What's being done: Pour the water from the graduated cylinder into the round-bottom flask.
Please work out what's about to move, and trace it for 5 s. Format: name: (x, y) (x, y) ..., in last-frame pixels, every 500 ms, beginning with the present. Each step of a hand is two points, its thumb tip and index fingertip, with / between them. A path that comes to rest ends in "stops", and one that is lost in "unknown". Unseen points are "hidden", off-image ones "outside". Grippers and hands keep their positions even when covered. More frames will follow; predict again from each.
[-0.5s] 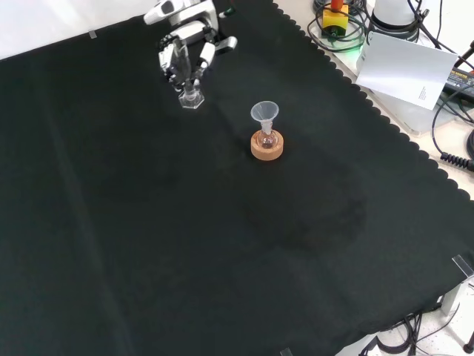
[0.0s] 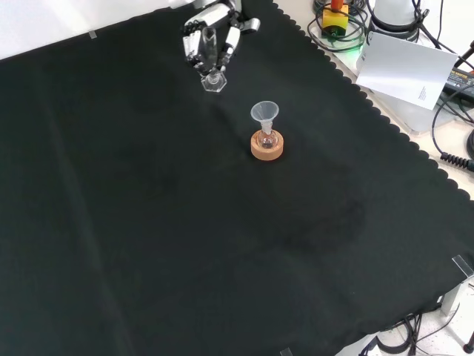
clear graduated cylinder: (211, 59) (227, 60) (243, 62) (257, 64) (257, 68) (256, 71) stops
five-fingered robot hand: (221, 67)/(201, 67) (238, 70)/(218, 72) (254, 73)/(236, 76) (268, 76)/(250, 81) (269, 76)/(251, 84) (268, 76)/(250, 87) (267, 77)/(249, 88) (268, 77)/(250, 89) (268, 77)/(250, 90) (267, 73)/(248, 86) (267, 73)/(249, 85)

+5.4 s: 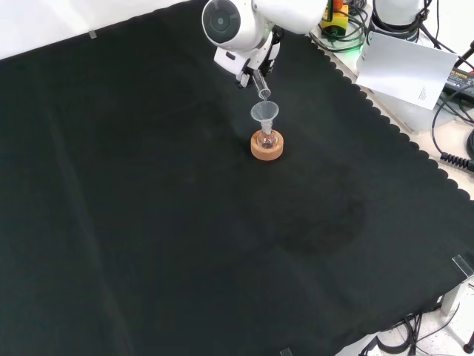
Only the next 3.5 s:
clear graduated cylinder: (256, 72) (257, 74) (258, 75) (258, 77) (257, 77) (253, 76) (249, 75) (245, 73)
five-fingered robot hand: (267, 72)/(249, 85) (267, 73)/(250, 86) (267, 73)/(250, 87) (266, 73)/(249, 87) (266, 72)/(248, 85) (263, 73)/(245, 86) (261, 75)/(242, 87) (258, 76)/(239, 88)

